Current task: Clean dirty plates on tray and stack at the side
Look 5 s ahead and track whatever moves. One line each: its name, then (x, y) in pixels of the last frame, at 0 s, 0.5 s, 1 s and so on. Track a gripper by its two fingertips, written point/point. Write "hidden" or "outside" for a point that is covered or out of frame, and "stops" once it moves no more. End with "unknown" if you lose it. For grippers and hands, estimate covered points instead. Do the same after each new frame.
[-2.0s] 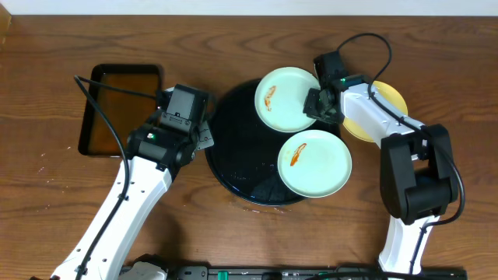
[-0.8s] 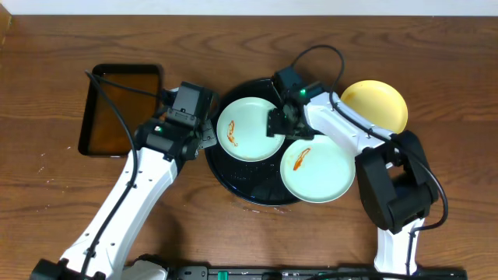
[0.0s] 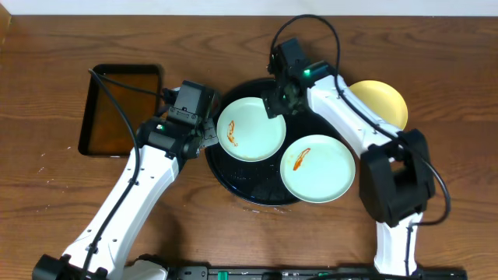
pale green plate: (251, 129) (250, 130) (247, 131) (245, 128) (245, 127) (245, 126) (245, 126) (245, 126) (245, 126) (240, 126) (240, 126)
pale green plate: (317, 169) (317, 169) (317, 169) (317, 169) (317, 169) (317, 169) (317, 169) (317, 169) (317, 169) (306, 161) (306, 161)
orange sponge: hidden hidden (217, 131) (244, 127) (250, 129) (239, 130) (222, 129) (224, 126) (226, 122) (215, 118) (243, 133)
robot's left gripper: (194, 132)/(196, 131) (194, 132)/(196, 131) (210, 125)/(212, 125) (241, 127)/(242, 126) (247, 129)/(249, 128) (234, 130)/(235, 130) (210, 125)/(212, 125) (238, 116)/(239, 116) (216, 121)/(217, 121) (209, 113)/(210, 113) (234, 132)/(235, 132)
robot's right gripper: (268, 109)/(291, 103) (274, 121)/(279, 119) (277, 123)/(277, 123) (276, 121)/(276, 121) (276, 119)/(276, 119) (276, 120)/(276, 120) (276, 120)/(276, 120) (275, 119)/(275, 119) (275, 120)/(275, 120) (271, 120)/(271, 120) (271, 120)/(271, 120)

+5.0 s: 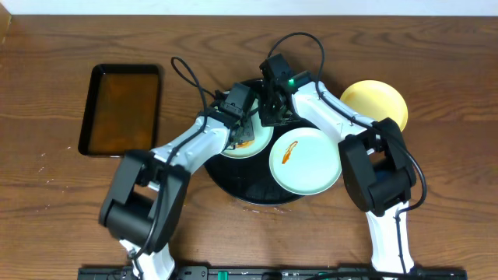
pale green plate: (240, 126) (240, 126) (240, 126) (244, 125) (266, 103) (305, 99) (335, 93) (334, 93) (334, 93) (339, 97) (351, 107)
pale green plate: (306, 161) (306, 161) (306, 161) (305, 163) (305, 163) (305, 163) (285, 165) (282, 162) stops
orange sponge: (243, 133) (225, 133) hidden hidden hidden hidden hidden hidden hidden hidden hidden
robot's left gripper: (234, 132)/(235, 132) (215, 135)/(216, 134) (191, 111)/(192, 111) (168, 111)/(169, 111) (170, 116)/(172, 116) (171, 117)/(173, 116) (173, 118)/(174, 117) (175, 117)/(177, 117) (179, 116)/(181, 115) stops
robot's right gripper: (271, 120)/(271, 120) (271, 120)/(271, 120) (271, 120)/(271, 120) (277, 116)/(277, 116) (295, 80)/(295, 80) (290, 67)/(290, 67) (296, 86)/(299, 85) (355, 89)/(368, 91) (351, 107)/(358, 108) (355, 112)/(359, 113) (371, 125)/(377, 126)

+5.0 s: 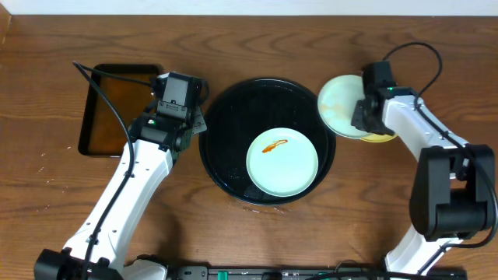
pale green plate: (351, 107) (373, 110) stops
pale green plate: (282, 162) (282, 162) (282, 162) (282, 162) (281, 162) (279, 162) (272, 159) (272, 128) stops
robot's right gripper: (371, 125)/(377, 126) (392, 118)/(403, 123) (327, 139)/(341, 142) (299, 151)/(322, 157) (302, 155)/(321, 161) (305, 166)/(315, 170) (306, 165)/(308, 166) (306, 122)/(306, 122) (292, 133)/(316, 137) (298, 133)/(308, 136) (302, 136)/(302, 136)

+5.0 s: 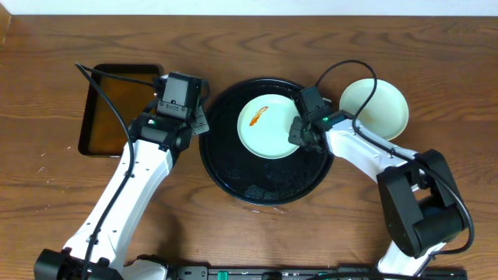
pale green plate: (271, 126) (262, 137) (259, 142) stops
orange sponge: hidden (219, 119) (242, 127) (255, 132) (237, 139) (247, 134) (248, 132) (229, 136) (245, 139) (230, 152) (205, 133)
robot's left gripper: (184, 117)/(185, 116) (207, 117)/(208, 117) (243, 124)/(244, 124) (254, 134)/(255, 134) (229, 142)/(231, 141) (234, 122)/(235, 121) (250, 139)/(251, 138) (221, 142)/(222, 142) (248, 142)/(249, 141) (221, 157)/(222, 156) (190, 123)/(192, 123)
robot's right gripper: (302, 136)/(302, 136) (296, 135)/(296, 135) (292, 136)/(292, 136) (292, 137)/(292, 137) (291, 137)/(291, 137) stops

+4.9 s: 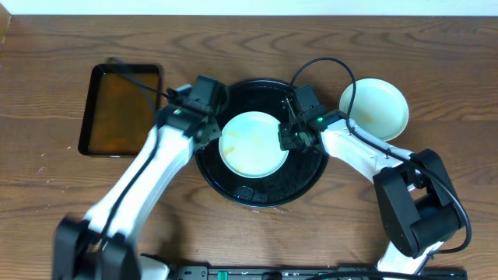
pale green plate: (254, 145) (273, 132) (281, 133) (280, 134) (286, 129) (273, 130) (275, 115) (284, 96) (288, 93) (298, 109) (302, 119)
orange sponge: (205, 134) (201, 131) (201, 131) (202, 131) (202, 131) (202, 131) (197, 129) (200, 124) stops
robot's left gripper: (194, 131)/(195, 131) (187, 124)/(189, 123) (194, 129)/(195, 129) (194, 130)/(196, 129) (194, 129)/(196, 128) (195, 128)/(196, 127) (193, 127)/(194, 127) (194, 122)/(196, 121) stops
robot's right gripper: (287, 138)/(287, 138) (301, 121)/(301, 121) (303, 113)/(314, 110) (305, 133)/(317, 132) (318, 127)/(318, 127) (295, 112)/(295, 112) (298, 93)/(298, 93) (302, 79)/(302, 79) (298, 75)/(298, 75) (312, 87)/(312, 87) (374, 96)/(378, 97)

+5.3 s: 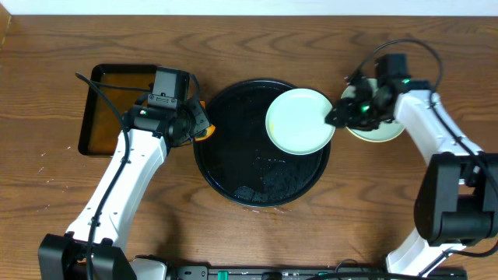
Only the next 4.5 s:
pale green plate: (374, 110) (374, 110) (374, 110) (374, 110) (374, 110) (374, 110) (364, 104) (348, 95) stops
pale green plate: (300, 121) (296, 122) (291, 117) (291, 110) (321, 100) (373, 104) (363, 103) (348, 94) stops
orange sponge: (202, 123) (202, 123) (202, 123) (202, 123) (202, 123) (202, 123) (202, 122) hidden hidden (115, 123)
robot's left gripper: (196, 122)/(197, 122) (196, 122)/(197, 122) (196, 122)/(197, 121) (196, 123)/(197, 122) (196, 123)/(197, 122) (196, 123)/(197, 122) (194, 116)/(195, 115) (141, 102)/(143, 101) (111, 111)/(125, 100) (104, 98)/(126, 79)
robot's right gripper: (324, 121)/(340, 124) (321, 122)/(343, 124) (311, 116)/(332, 117) (315, 114)/(315, 114) (353, 106)/(353, 106) (405, 122)/(405, 122) (368, 109)/(384, 126) (308, 124)/(335, 132) (298, 125)/(326, 130) (346, 99)/(348, 100)

